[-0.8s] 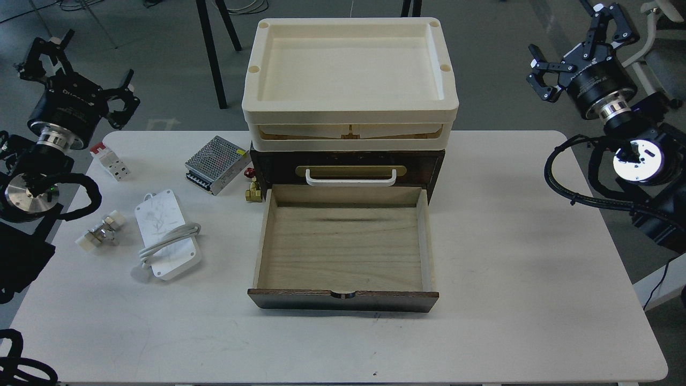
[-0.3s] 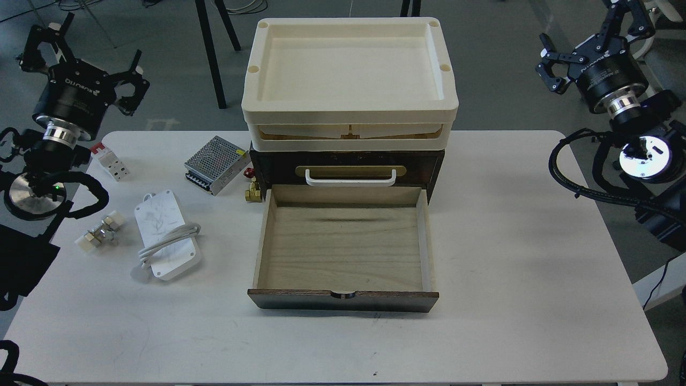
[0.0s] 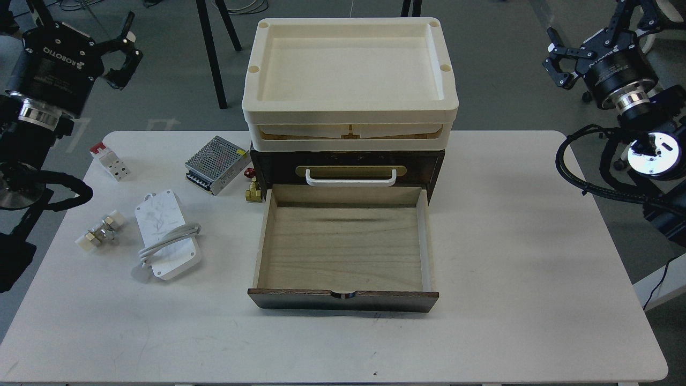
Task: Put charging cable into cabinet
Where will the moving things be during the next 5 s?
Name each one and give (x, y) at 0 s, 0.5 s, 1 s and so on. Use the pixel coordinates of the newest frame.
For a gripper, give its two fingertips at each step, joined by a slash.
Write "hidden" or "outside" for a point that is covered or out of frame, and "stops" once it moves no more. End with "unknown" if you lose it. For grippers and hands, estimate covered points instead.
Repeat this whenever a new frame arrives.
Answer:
white power strip with wrapped cable: (167, 236) (167, 236) (167, 236) (167, 236) (216, 240) (264, 244) (307, 241) (318, 237) (319, 237) (324, 242) (327, 248)
robot's left gripper: outside/(134, 17) (212, 140)/(191, 142) (177, 261)/(145, 243) (171, 251)/(151, 241) (169, 237)/(169, 237) (191, 223)/(191, 223) (302, 239)/(302, 239) (305, 234)/(305, 234) (315, 231)/(304, 224) (314, 206)/(292, 199) unknown
robot's right gripper: outside/(556, 25) outside/(568, 36) (630, 2)/(571, 44) (635, 7)/(575, 49) (638, 7)/(578, 48) (644, 7)/(584, 49) (672, 7)/(610, 49) stops

